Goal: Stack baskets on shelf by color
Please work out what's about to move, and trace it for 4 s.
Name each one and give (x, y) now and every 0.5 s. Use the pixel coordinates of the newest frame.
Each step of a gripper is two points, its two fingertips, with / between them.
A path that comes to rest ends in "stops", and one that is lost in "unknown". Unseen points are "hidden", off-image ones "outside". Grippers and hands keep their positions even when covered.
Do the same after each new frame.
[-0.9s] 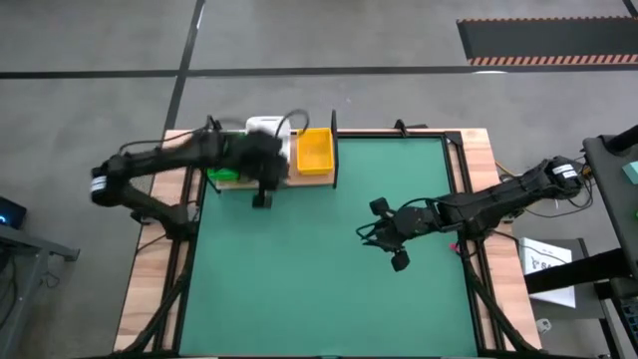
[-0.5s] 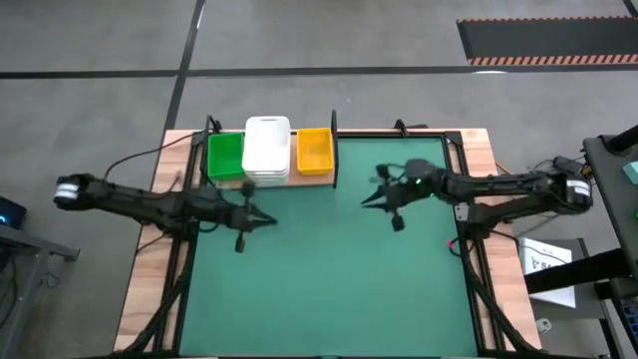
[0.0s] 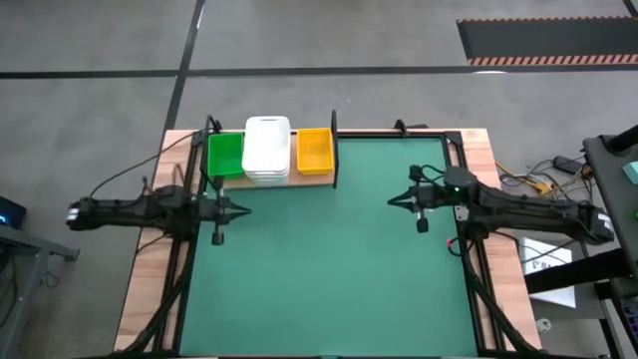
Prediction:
robot's right gripper: (387, 202)/(387, 202) (401, 195)/(401, 195) (405, 202)/(405, 202) (405, 206)/(405, 205) (407, 231)/(407, 231) (410, 243)/(410, 243) stops

